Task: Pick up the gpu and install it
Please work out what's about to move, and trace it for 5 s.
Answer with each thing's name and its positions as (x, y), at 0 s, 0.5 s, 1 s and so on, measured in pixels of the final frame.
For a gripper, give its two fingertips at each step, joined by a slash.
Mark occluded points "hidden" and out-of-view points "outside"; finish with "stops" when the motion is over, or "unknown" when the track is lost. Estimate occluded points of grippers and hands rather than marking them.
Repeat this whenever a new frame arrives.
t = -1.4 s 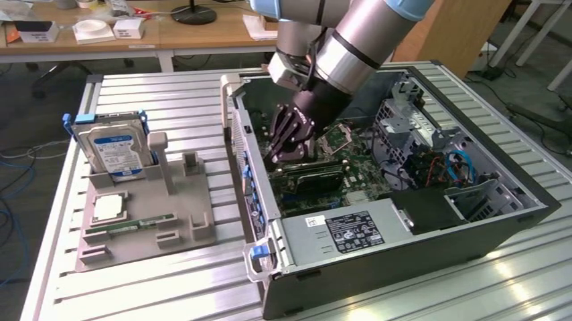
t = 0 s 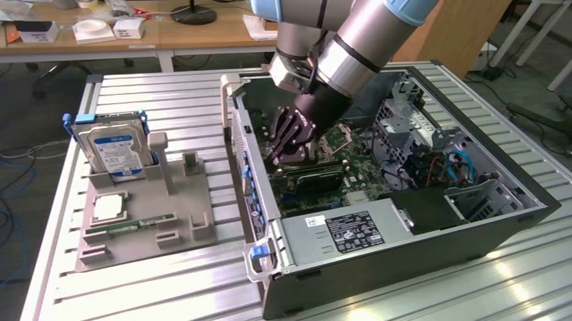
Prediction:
gripper: (268, 172)/(268, 172) (272, 171)/(272, 171) (272, 172)/(272, 172) (274, 176)/(274, 176) (275, 179)/(275, 180) (275, 182)/(275, 182) stops

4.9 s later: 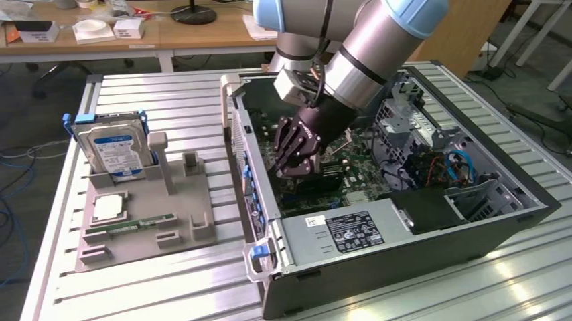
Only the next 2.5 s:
gripper: (271, 184)/(271, 184) (271, 184)/(271, 184) (272, 184)/(272, 184) (275, 183)/(275, 183) (281, 182)/(281, 182) (285, 182)/(285, 182)

